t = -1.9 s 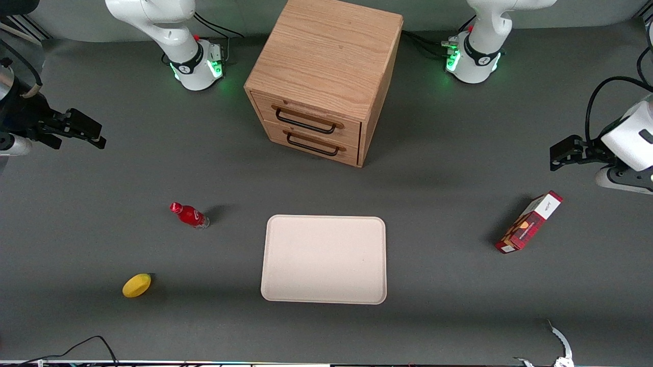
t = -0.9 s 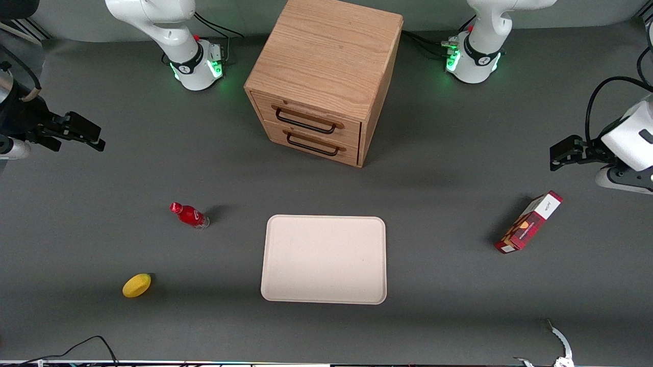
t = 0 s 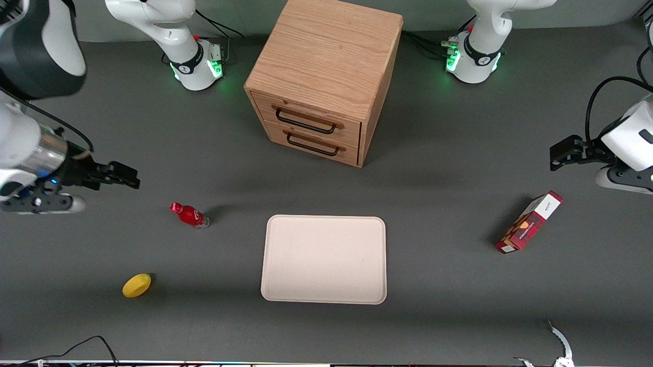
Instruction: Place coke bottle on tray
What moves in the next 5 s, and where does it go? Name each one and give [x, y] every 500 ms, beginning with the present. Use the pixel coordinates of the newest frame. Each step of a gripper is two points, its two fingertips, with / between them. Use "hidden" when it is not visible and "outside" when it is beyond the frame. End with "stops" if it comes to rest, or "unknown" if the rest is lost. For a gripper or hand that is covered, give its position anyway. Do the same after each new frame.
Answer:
red coke bottle: [190, 215] [190, 215] [190, 215] [190, 215] [190, 215] [190, 215] [189, 216] [172, 207] [142, 189] [146, 187] [214, 203]
gripper: [102, 187]/[138, 186] [136, 203]/[169, 201] [155, 204]/[185, 202] [157, 206]/[186, 202] [158, 207]/[187, 203] [165, 209]/[187, 205] [173, 209]/[183, 207] [157, 202]/[168, 200] [112, 177]/[125, 176] [113, 173]/[126, 171] [194, 192]/[207, 189]

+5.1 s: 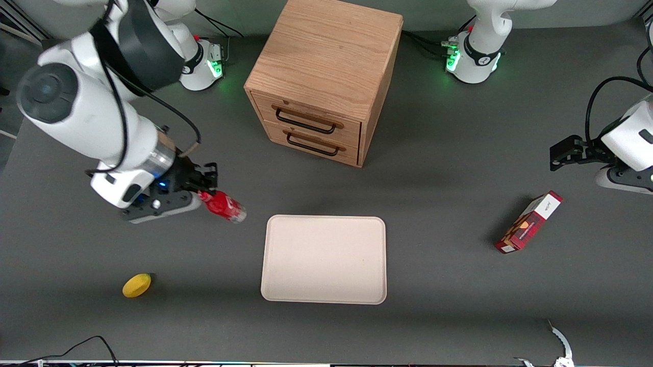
red coke bottle: [222, 205] [255, 240] [271, 266] stops
gripper: [201, 195]/[213, 192] [236, 233]/[248, 230] [252, 257]/[263, 254] [255, 263]/[265, 260] [257, 265]/[268, 263] [257, 266]/[269, 263] [246, 269]/[277, 260] [242, 270]/[275, 261] [192, 248]/[229, 241] [104, 219]/[143, 220] [39, 169]/[82, 174]

